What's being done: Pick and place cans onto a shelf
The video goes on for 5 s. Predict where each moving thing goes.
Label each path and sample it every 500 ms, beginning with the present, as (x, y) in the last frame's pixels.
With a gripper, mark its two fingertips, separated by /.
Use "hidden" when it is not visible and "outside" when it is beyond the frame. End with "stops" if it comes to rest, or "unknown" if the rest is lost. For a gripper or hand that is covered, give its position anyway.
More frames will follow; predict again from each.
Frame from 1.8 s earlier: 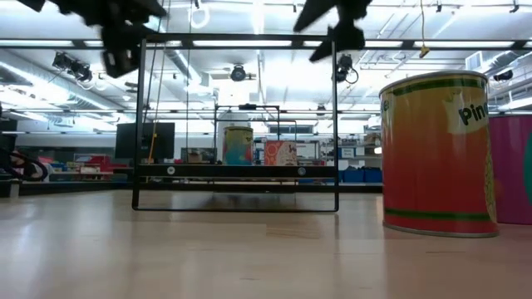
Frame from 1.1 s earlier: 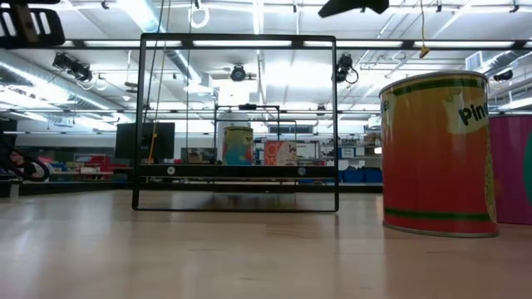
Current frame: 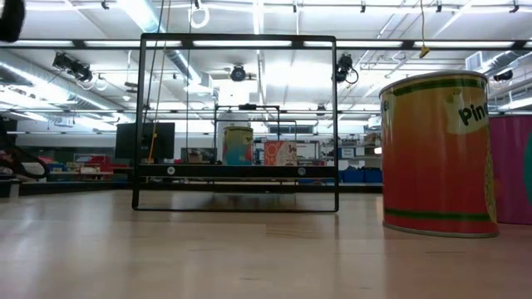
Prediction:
robot's left gripper: outside outside outside outside outside outside outside outside outside (83, 9)/outside outside
robot's right gripper: outside outside outside outside outside outside/(528, 133) outside outside outside outside (434, 81)/(429, 97)

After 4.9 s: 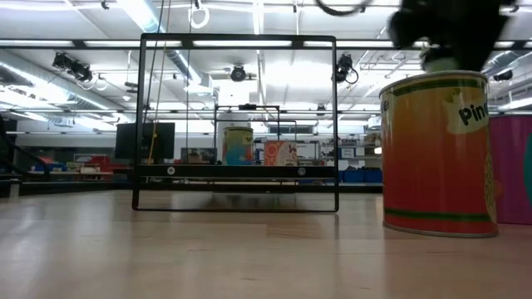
green patterned can: (436, 85) (345, 65) (272, 70) (249, 105) (245, 129) (240, 140) (238, 145) stops
robot's left gripper: outside outside (183, 6)/outside (174, 38)/(182, 28) (173, 42)/(180, 31) (173, 41)/(179, 29) (169, 43)/(174, 31) (151, 22)/(154, 6) outside outside outside
robot's right gripper: (467, 92)/(452, 106) (342, 52)/(352, 73) (268, 67)/(279, 82) (243, 103)/(253, 114) (245, 123)/(252, 131) (237, 119)/(245, 127) (235, 104)/(234, 106) (227, 114)/(228, 110) (233, 114)/(235, 112) (229, 118)/(229, 113) (236, 138)/(238, 128)

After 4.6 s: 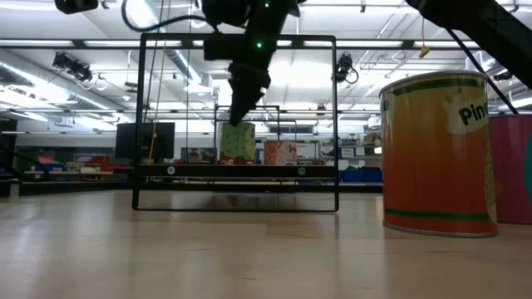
orange pineapple can: (439, 154) (439, 154) (439, 154) (439, 154) (439, 154) (439, 154) (439, 154) (439, 154) (440, 117) (441, 79) (441, 42)
robot's left gripper: outside outside outside (117, 4)/outside (113, 12)/outside stops
robot's right gripper: (232, 125)/(232, 119) (237, 138)/(239, 128) (238, 86)/(245, 87) (268, 16)/(273, 39) outside/(316, 14) (413, 15)/(410, 46) (470, 8)/(443, 70) outside/(468, 113) (476, 109)/(427, 137) (434, 117)/(406, 142) outside/(411, 56)

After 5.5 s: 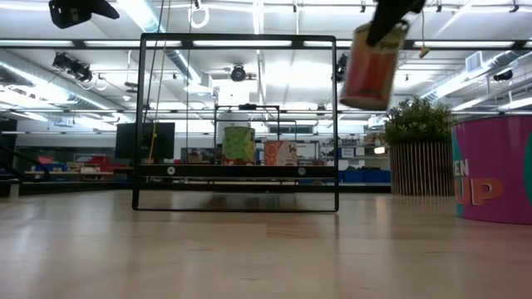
orange pineapple can: (373, 66) (308, 110) (258, 109) (231, 121) (230, 135) stops
robot's left gripper: (118, 16)/outside (125, 22)/(127, 6) (126, 26)/(128, 10) (124, 26)/(127, 9) (124, 25)/(127, 8) (124, 25)/(127, 9) (122, 25)/(125, 8) (75, 4)/outside outside outside outside
robot's right gripper: (368, 46)/(367, 67) (304, 90)/(305, 104) (252, 89)/(256, 101) (223, 105)/(230, 114) (221, 117)/(229, 123) (225, 121)/(232, 121) (215, 102)/(224, 104) (205, 25)/(216, 45) (221, 9)/(232, 33) outside/(234, 21) outside/(236, 21)

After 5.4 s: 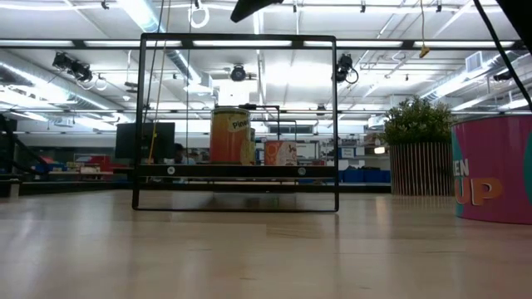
blue cherries can: hidden hidden hidden (6, 138) (70, 142) (103, 145) (136, 148) (169, 149) (202, 147) (253, 143) (256, 143)
black metal shelf: (237, 133) (237, 133) (237, 133) (237, 133) (237, 133) (237, 133) (237, 133) (237, 133) (237, 133) (255, 133) (258, 133)
robot's left gripper: outside outside outside outside (52, 119)/(16, 88) (109, 113)/(93, 86) (108, 113)/(93, 85) (95, 137)/(83, 127) (150, 148)/(151, 138) (192, 129)/(196, 111) (160, 141)/(157, 124)
robot's right gripper: outside/(235, 20) outside/(235, 19) outside/(235, 19) outside/(255, 11) outside outside outside outside/(256, 14) (297, 27)/(276, 75) (415, 44)/(344, 102) outside/(378, 6)

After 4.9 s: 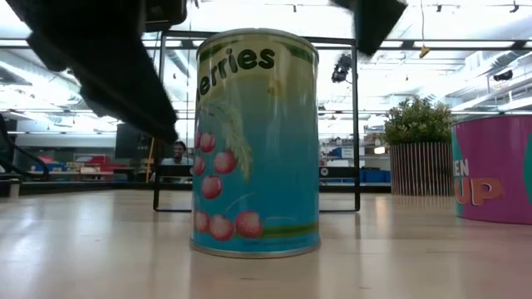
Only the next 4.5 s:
blue cherries can: (256, 143) (256, 143) (258, 144) (258, 144) (258, 144) (205, 138) (187, 137) (191, 136) (234, 134) (234, 134)
robot's left gripper: (172, 140)/(171, 123) (156, 126)/(149, 101) (194, 98)/(199, 67) (200, 99)/(210, 71) (132, 106)/(127, 85) (147, 126)/(145, 107) (44, 147)/(14, 122) (122, 111)/(113, 77) (142, 128)/(139, 101) (130, 116)/(127, 85)
robot's right gripper: outside/(368, 55) outside (379, 24)/(339, 81) (349, 72)/(324, 112) (345, 76)/(318, 123) (247, 48)/(259, 105) (296, 98)/(284, 130) (261, 142)/(267, 151) (329, 91)/(297, 134) (276, 102)/(281, 150)

